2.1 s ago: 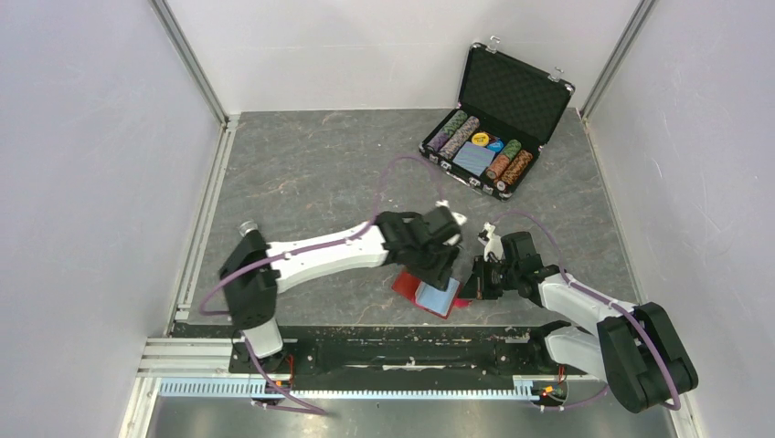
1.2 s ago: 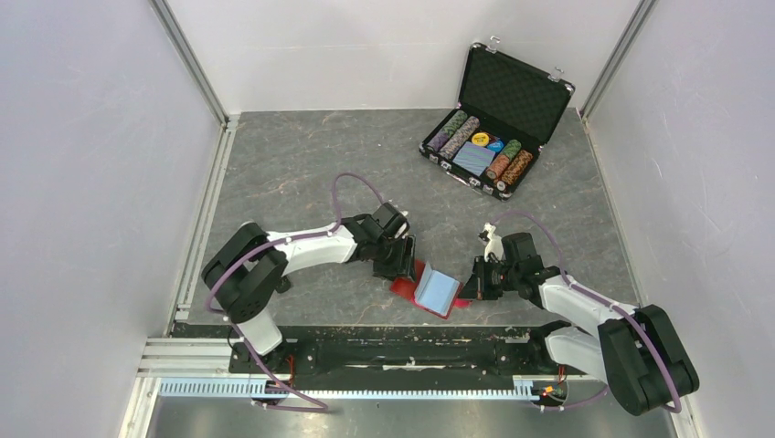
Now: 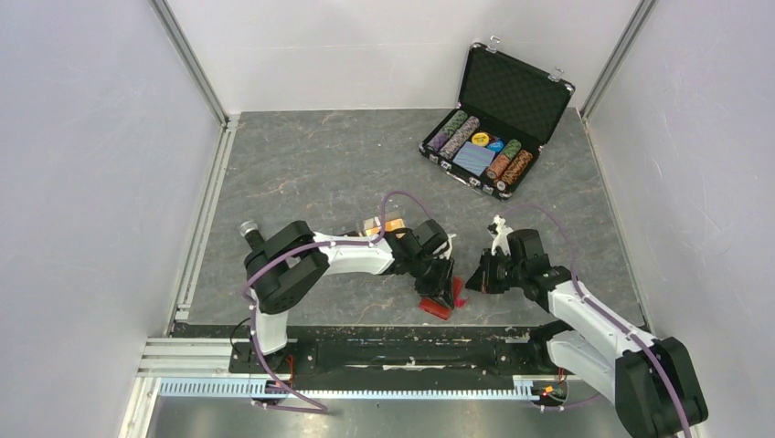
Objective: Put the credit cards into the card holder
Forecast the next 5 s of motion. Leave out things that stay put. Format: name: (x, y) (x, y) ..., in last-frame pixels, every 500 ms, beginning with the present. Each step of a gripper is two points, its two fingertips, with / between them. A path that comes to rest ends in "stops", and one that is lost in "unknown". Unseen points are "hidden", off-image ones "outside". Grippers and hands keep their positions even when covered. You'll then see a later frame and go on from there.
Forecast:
robot's left gripper: (449, 306)/(453, 307) (448, 306)/(453, 307) (455, 296)/(465, 298) (458, 294)/(463, 296) (457, 296)/(460, 297) (460, 296)/(460, 296) (449, 292)/(449, 292) (444, 291)/(444, 291) stops
robot's right gripper: (466, 285)/(466, 285) (457, 283)/(457, 283) (455, 282)/(455, 282) (455, 282)/(455, 282) (455, 282)/(455, 282) (455, 283)/(455, 283) (455, 283)/(455, 283) (455, 283)/(455, 283) (455, 283)/(455, 283) (451, 281)/(451, 281) (445, 291)/(445, 291)

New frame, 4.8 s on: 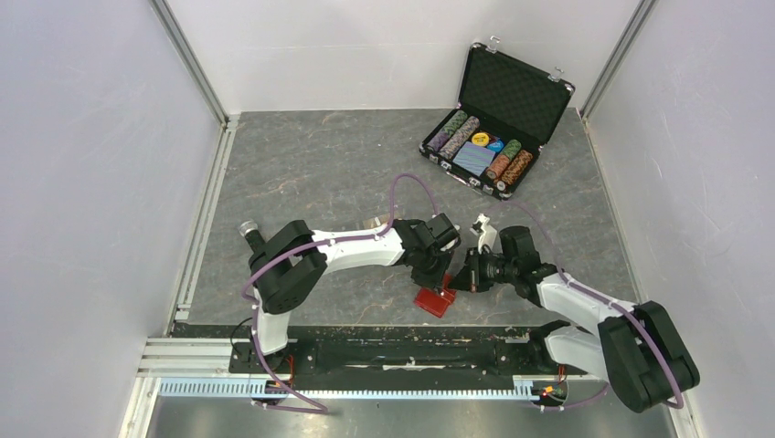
robot's left gripper: (439, 293)/(439, 293) (437, 294)/(437, 294) (438, 295)/(438, 295) (438, 295)/(438, 295) (445, 296)/(445, 296) (449, 295)/(449, 295) (438, 272)/(454, 274) (381, 241)/(405, 234) (328, 221)/(348, 205) (306, 194)/(330, 181) (277, 215)/(306, 205)
robot's right gripper: (447, 285)/(447, 285) (443, 291)/(443, 291) (446, 292)/(446, 292) (445, 294)/(445, 294) (451, 291)/(451, 291) (455, 291)/(455, 291) (450, 263)/(462, 262) (452, 254)/(478, 253) (458, 253)/(486, 254) (475, 225)/(508, 229) (520, 242)/(555, 249)

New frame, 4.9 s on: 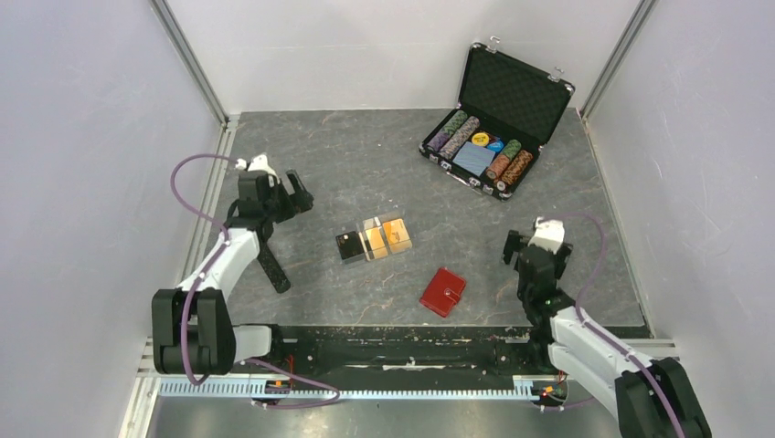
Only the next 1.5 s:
robot's left gripper: (282, 207)/(310, 196) (271, 213)/(301, 207) stops
robot's right gripper: (514, 242)/(549, 250) (524, 221)/(560, 228) (519, 215)/(556, 216) (518, 214)/(555, 215)

